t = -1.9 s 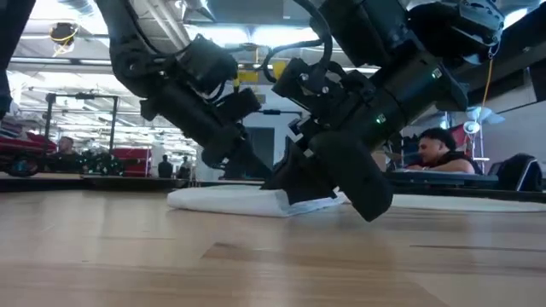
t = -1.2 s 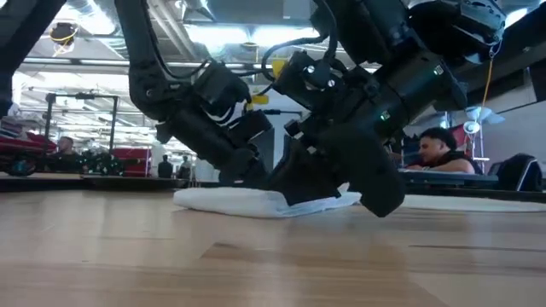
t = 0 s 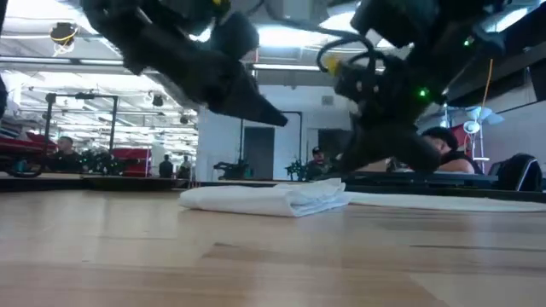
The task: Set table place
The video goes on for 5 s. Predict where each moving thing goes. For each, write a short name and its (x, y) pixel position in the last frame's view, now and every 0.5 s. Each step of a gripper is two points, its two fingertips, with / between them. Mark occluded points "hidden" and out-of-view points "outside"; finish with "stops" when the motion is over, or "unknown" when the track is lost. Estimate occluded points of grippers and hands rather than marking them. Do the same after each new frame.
folded white cloth napkin: (265, 200) (266, 200) (257, 204) (244, 209) (238, 207) (200, 204) (135, 202) (80, 200) (86, 197) (92, 197) (91, 197)
round white woven placemat: (433, 202) (433, 202) (433, 202) (433, 202) (433, 202) (433, 202) (433, 202) (433, 202) (430, 203) (414, 206) (401, 208)
left gripper: (286, 125)/(288, 120) (254, 176)/(259, 172) (241, 186)/(246, 183) (245, 179)/(250, 176) (248, 192)/(254, 188) (209, 196)/(215, 192) (141, 194)/(148, 191) (83, 192)/(90, 188) (104, 190)/(110, 187) (112, 190)/(118, 187) (111, 190)/(117, 187)
right gripper: (340, 174)/(336, 169) (336, 182)/(332, 179) (332, 186)/(328, 183) (329, 188)/(326, 184) (346, 173)/(341, 168) (371, 158)/(366, 152) (384, 155)/(379, 150) (391, 163)/(386, 158) (398, 190)/(392, 186) (363, 205)/(356, 201) (350, 197)/(342, 193)

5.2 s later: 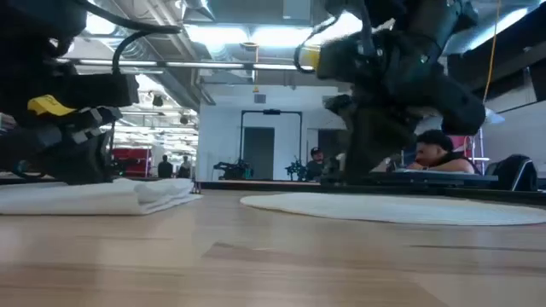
round white woven placemat: (397, 209) (389, 213) (381, 215) (378, 215) stops
left gripper: (108, 190)/(114, 187) (103, 190)/(109, 187) (110, 190)/(116, 187) (120, 190)/(126, 187) (123, 190)/(129, 187) (119, 190)/(125, 186) (117, 185)/(123, 182) (133, 152)/(140, 148) (148, 136)/(155, 132) (141, 108)/(147, 103) (127, 92)/(133, 87)
right gripper: (352, 186)/(345, 182) (363, 211)/(355, 207) (335, 213)/(327, 210) (329, 213)/(321, 210) (329, 213)/(321, 210) (329, 213)/(321, 210) (329, 213)/(321, 210) (331, 202)/(322, 197) (364, 170)/(357, 166) (448, 125)/(441, 121) outside

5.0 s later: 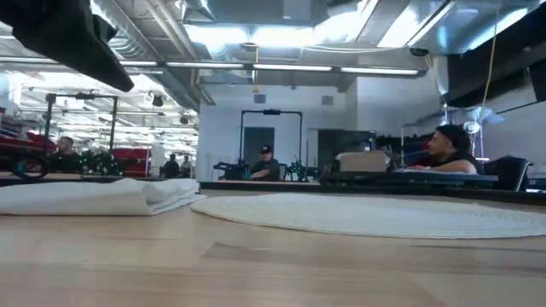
left gripper: (127, 92)/(133, 87) (129, 83)/(135, 78) (132, 59)/(138, 54) (131, 61)/(137, 55) (127, 70)/(133, 64) (123, 78)/(129, 73) (122, 80)/(128, 75) (123, 81)/(129, 76) stops

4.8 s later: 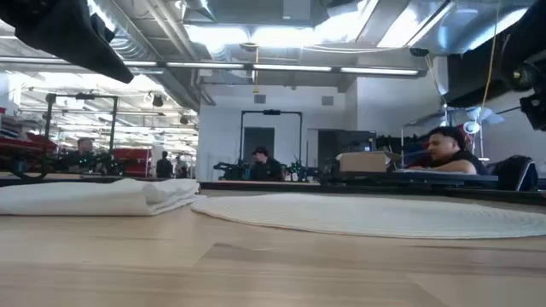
round white woven placemat: (375, 216) (375, 216) (375, 216) (375, 216) (375, 216) (375, 216) (375, 216) (375, 216) (369, 216) (354, 216) (348, 216)
gold spoon with green handle: hidden (542, 195) (522, 179) (477, 187) (451, 200) (450, 204) (450, 204) (450, 204) (439, 200) (410, 191) (401, 166)
right gripper: outside outside outside (477, 185)/(472, 181) (449, 185)/(443, 181) (439, 187)/(433, 183) (423, 196)/(420, 191) (423, 206)/(422, 201) (413, 201)/(411, 197) (387, 190)/(384, 186) (379, 166)/(375, 162)

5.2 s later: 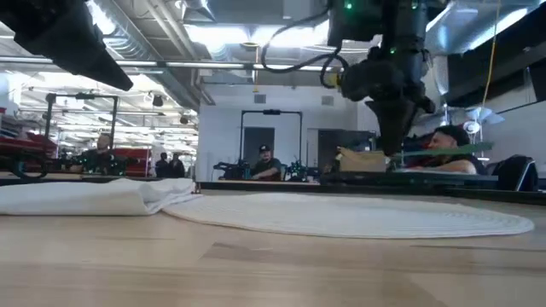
gold spoon with green handle: (412, 155) (421, 167) (448, 200) (453, 206) stops
left gripper: (127, 91)/(132, 86) (130, 112)/(136, 107) (119, 119)/(125, 114) (107, 118)/(114, 112) (105, 117)/(112, 112) (105, 117)/(112, 112) (105, 117)/(112, 112) (105, 117)/(111, 112) stops
right gripper: (392, 157)/(388, 153) (406, 171)/(402, 168) (434, 198)/(430, 195) (383, 174)/(378, 170) (359, 177)/(354, 173) (365, 188)/(361, 185) (373, 194)/(368, 191) (374, 194)/(369, 192) (377, 189)/(372, 187) (398, 173)/(393, 170) (408, 191)/(403, 188)

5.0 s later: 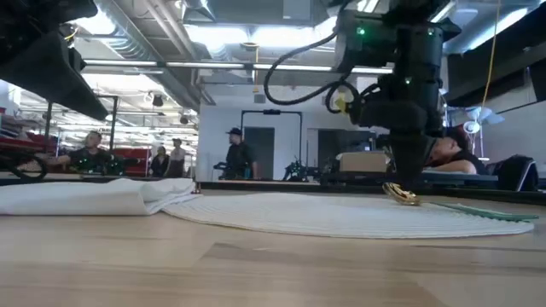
left gripper: (102, 120)/(108, 115) (102, 120)/(108, 115) (102, 120)/(108, 115) (102, 120)/(108, 115) (102, 120)/(108, 115) (101, 121)/(107, 116) (100, 123)/(106, 117) (101, 124)/(107, 119) (113, 127)/(120, 122) (127, 128)/(133, 124) (142, 127)/(148, 122)
right gripper: (408, 191)/(403, 188) (404, 194)/(399, 191) (401, 197)/(395, 194) (395, 195)/(391, 192) (393, 194)/(390, 192) (401, 181)/(397, 178) (414, 157)/(409, 154) (428, 137)/(423, 133) (451, 125)/(444, 121) (468, 115)/(462, 111) outside

